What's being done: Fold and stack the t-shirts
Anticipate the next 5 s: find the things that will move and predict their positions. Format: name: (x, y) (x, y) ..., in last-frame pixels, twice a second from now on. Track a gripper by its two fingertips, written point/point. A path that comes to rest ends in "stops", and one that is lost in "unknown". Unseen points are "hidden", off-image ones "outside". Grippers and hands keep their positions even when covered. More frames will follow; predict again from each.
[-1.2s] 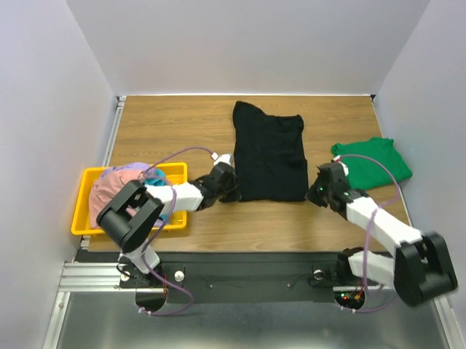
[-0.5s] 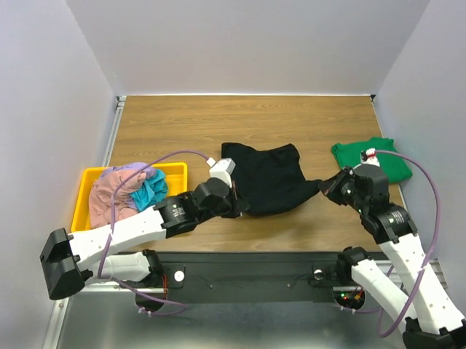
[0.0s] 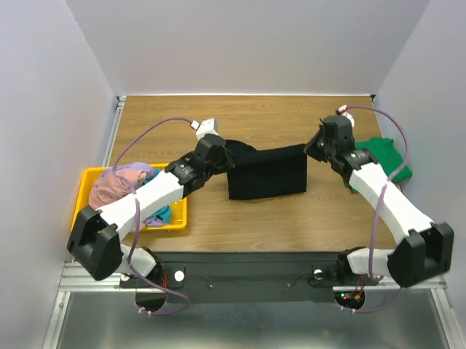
black t-shirt: (265, 170) (261, 158) (259, 151) (259, 151) (257, 152) (285, 161) (321, 163) (345, 156) (355, 151) (358, 159) (361, 160)
robot's left gripper: (230, 159)/(230, 159) (229, 128)/(229, 128) (212, 123)/(233, 118) (202, 156)/(224, 150) (196, 166)/(217, 158) (189, 164)/(211, 156) (183, 166)/(205, 157) (179, 166)/(201, 157) (177, 165)/(200, 156) (175, 166)/(197, 156) (173, 167)/(196, 157)
robot's right gripper: (306, 146)/(306, 146) (299, 123)/(299, 123) (285, 121)/(305, 129) (280, 149)/(300, 153) (279, 155)/(284, 156) (309, 158)/(314, 158) (356, 143)/(361, 142) (371, 130)/(376, 128) (385, 124)/(390, 122) (385, 144)/(409, 136) (365, 127)/(393, 129)

